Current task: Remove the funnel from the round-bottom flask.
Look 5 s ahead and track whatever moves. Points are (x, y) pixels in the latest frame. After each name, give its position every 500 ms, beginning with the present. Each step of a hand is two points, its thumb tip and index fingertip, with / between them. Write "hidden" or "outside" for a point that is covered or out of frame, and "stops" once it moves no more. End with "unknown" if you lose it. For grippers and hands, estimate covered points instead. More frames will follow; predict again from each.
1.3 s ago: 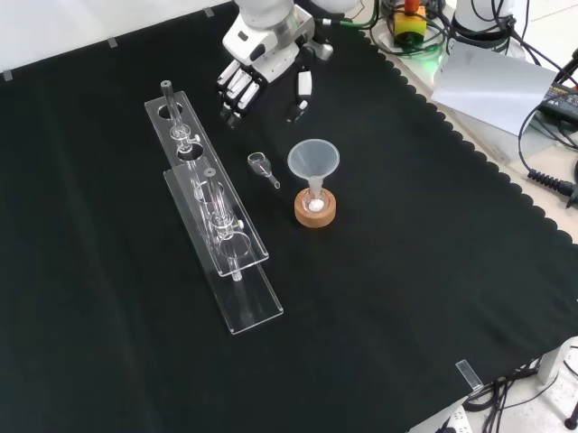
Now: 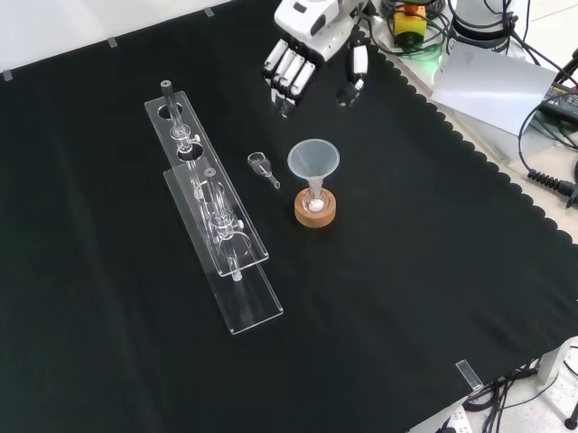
translucent plastic funnel: (313, 163) (313, 163) (313, 163) (313, 163) (313, 163) (313, 163) (317, 163) (317, 162) (317, 162) (316, 162) (322, 154)
white five-fingered robot hand: (341, 104)/(285, 115) (356, 124)/(294, 140) (367, 138)/(301, 159) (367, 145)/(301, 170) (361, 150)/(296, 180) (357, 154)/(294, 187) (352, 159)/(294, 190) (349, 157)/(292, 188) (347, 155)/(293, 187) (346, 159)/(293, 189) (352, 155)/(299, 176)

